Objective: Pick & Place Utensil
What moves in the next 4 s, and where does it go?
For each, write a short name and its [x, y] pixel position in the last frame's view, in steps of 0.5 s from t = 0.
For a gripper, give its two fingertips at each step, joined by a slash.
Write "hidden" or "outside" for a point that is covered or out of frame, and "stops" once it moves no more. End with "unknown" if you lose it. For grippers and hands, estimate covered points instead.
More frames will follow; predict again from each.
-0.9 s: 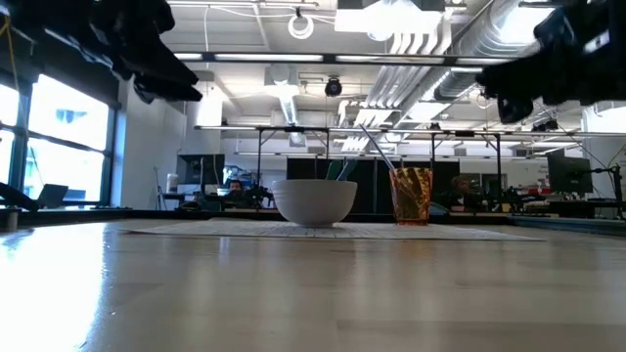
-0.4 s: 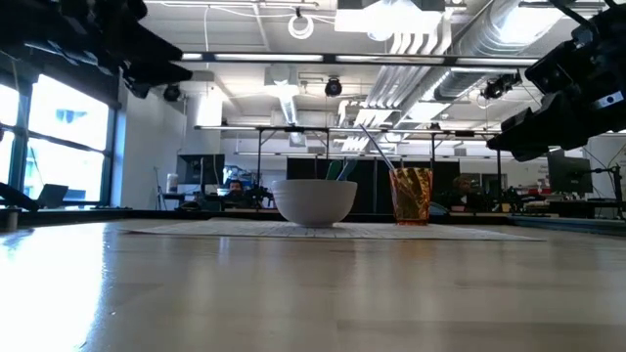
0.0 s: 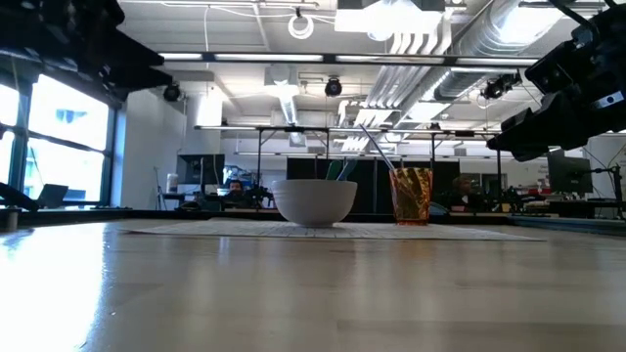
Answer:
robot's left gripper: [173, 78]/[165, 59] [176, 104]/[170, 91] [173, 124]/[169, 116] [172, 128]/[167, 121] stops
robot's right gripper: [494, 142]/[487, 145] [494, 142]/[487, 145] [494, 143]/[488, 146] [493, 127]/[487, 131] stops

